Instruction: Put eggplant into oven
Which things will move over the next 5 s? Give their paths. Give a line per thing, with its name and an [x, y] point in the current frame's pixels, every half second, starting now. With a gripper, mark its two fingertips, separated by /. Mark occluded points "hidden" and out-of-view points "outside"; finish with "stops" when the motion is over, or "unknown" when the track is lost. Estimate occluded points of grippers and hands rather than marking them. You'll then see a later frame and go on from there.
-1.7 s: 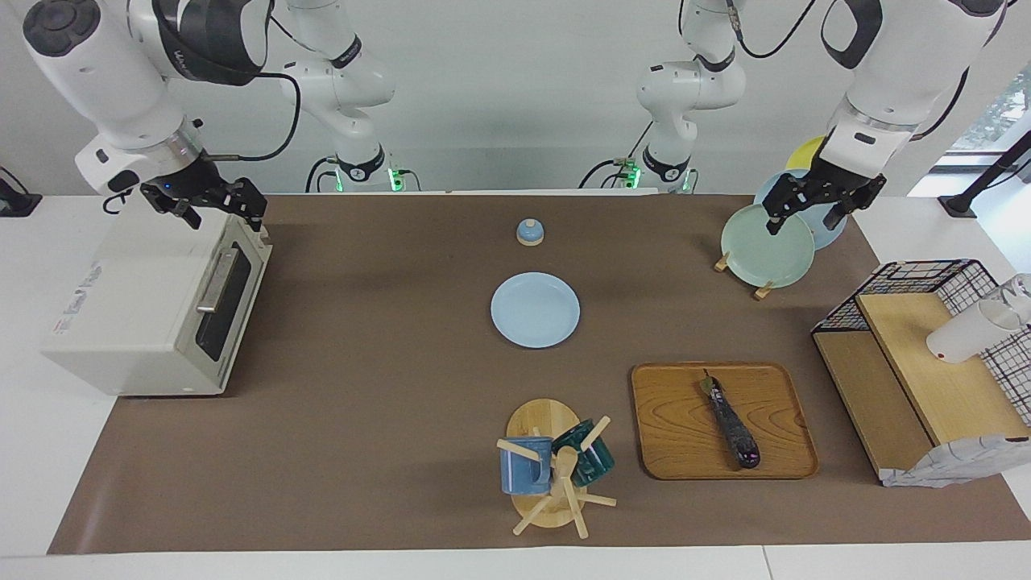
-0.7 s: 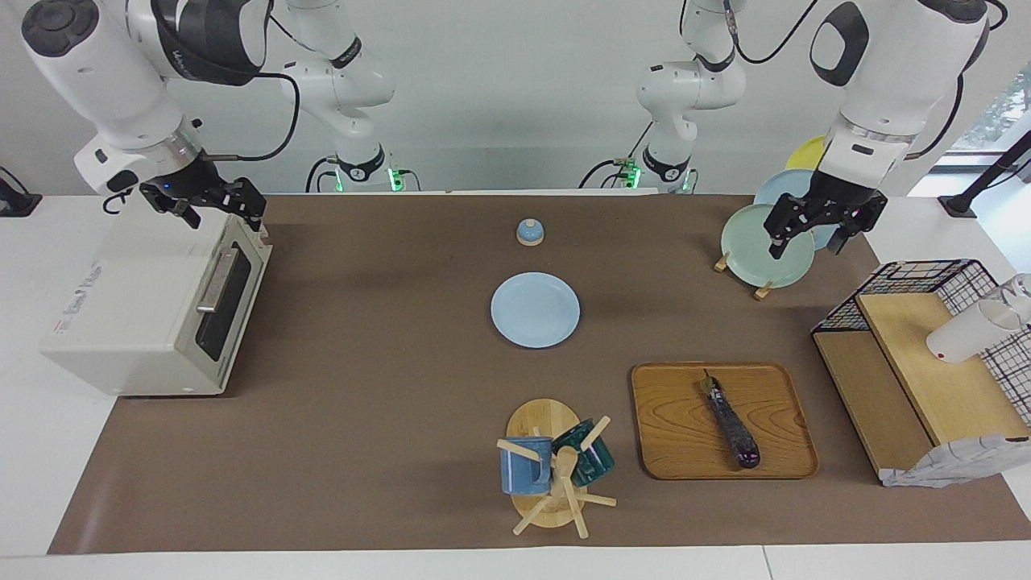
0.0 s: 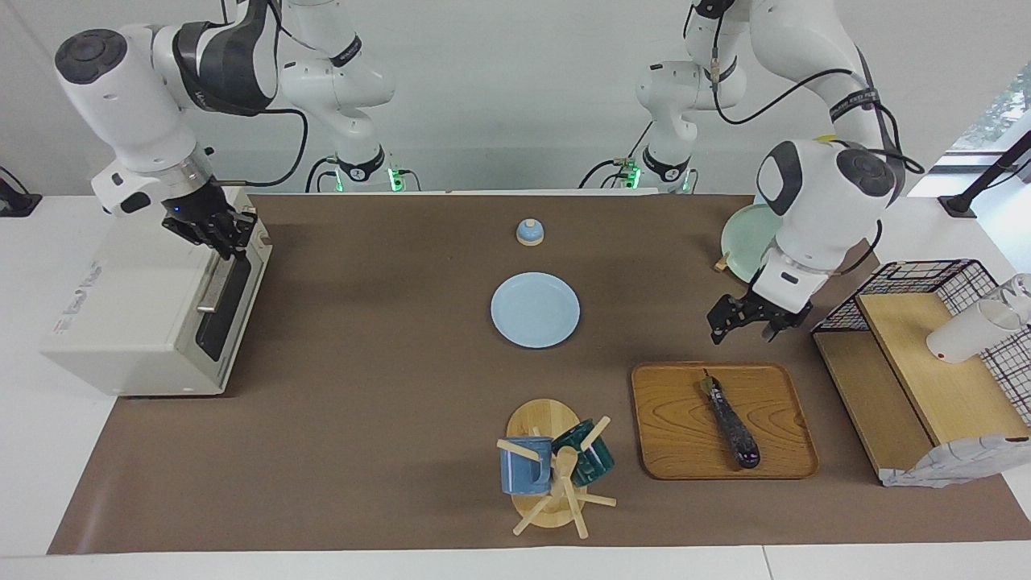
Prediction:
dark purple eggplant: [733, 424] [733, 424] [733, 424] [733, 424] [733, 424] [720, 422] [675, 377] [596, 318] [560, 315] [549, 313] [546, 311]
oven door with glass window: [227, 300] [227, 300] [230, 302] [235, 305] [263, 319] [280, 325] stops
robot's left gripper: [721, 340]/[767, 338] [712, 387]/[754, 381] [701, 410]/[737, 405] [705, 410]/[740, 406] [710, 410]/[729, 408] [709, 410]/[723, 409] [686, 352]/[701, 351] [570, 294]/[584, 294] [542, 300]/[554, 300] [541, 303]/[564, 301] [630, 301]/[676, 298]
robot's right gripper: [225, 256]/[243, 256] [224, 267]/[225, 267] [224, 273]/[225, 273] [263, 284]/[263, 284] [313, 321]/[313, 321] [325, 337]/[326, 337] [355, 334]/[358, 334] [348, 329]/[384, 334] [347, 328]/[392, 332] [349, 328]/[395, 332] [381, 318]/[429, 319]

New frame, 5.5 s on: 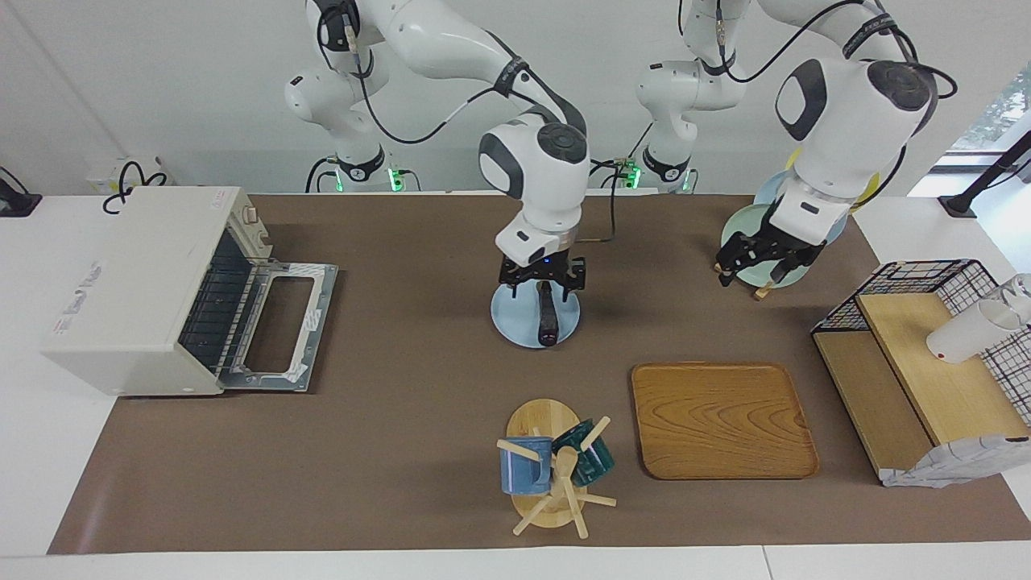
dark purple eggplant: [546, 311] [546, 311] [546, 311] [531, 313] [486, 316] [381, 322] [276, 327] [233, 322] stops
light blue plate: [535, 309] [535, 309] [535, 309] [522, 310] [478, 310] [376, 312] [276, 314] [237, 311] [227, 309] stops
robot's left gripper: [723, 285]/[771, 281] [790, 241]/[841, 237] [774, 212]/[824, 208] [787, 221]/[841, 217] [777, 231]/[831, 228] [767, 216]/[819, 213] stops
robot's right gripper: [504, 296]/[550, 300] [547, 305]/[590, 307] [561, 302]/[599, 303] [567, 309]/[576, 309] [535, 309]/[536, 309] [424, 311]/[425, 311] [300, 300]/[302, 300] [273, 300]/[275, 300] [267, 300]/[277, 299] [272, 305]/[295, 302] [329, 324]/[330, 324]

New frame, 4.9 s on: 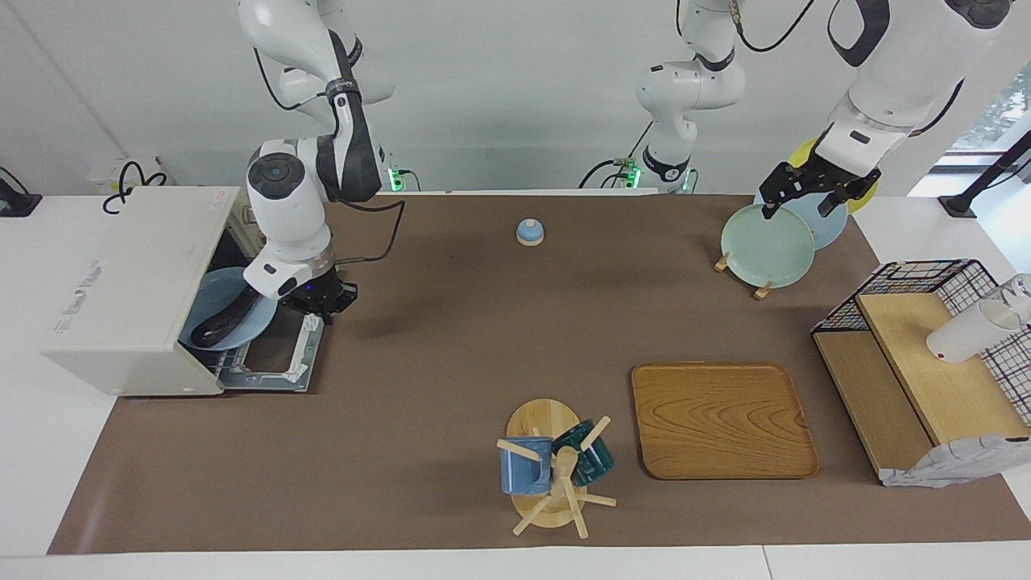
light blue plate: [229, 309] [229, 309] [229, 309] [221, 307] [204, 304] [190, 304] stops
oven door with glass window: [280, 325] [280, 325] [280, 325] [271, 322] [251, 313] [233, 303] stops
robot's right gripper: [325, 320]/[326, 320] [331, 330]/[332, 330] [327, 330]/[327, 330] [320, 322]/[321, 322] [263, 294]/[264, 294] [229, 269]/[230, 269] [232, 258]/[233, 258] [221, 236]/[236, 235] [193, 231]/[252, 226] stops

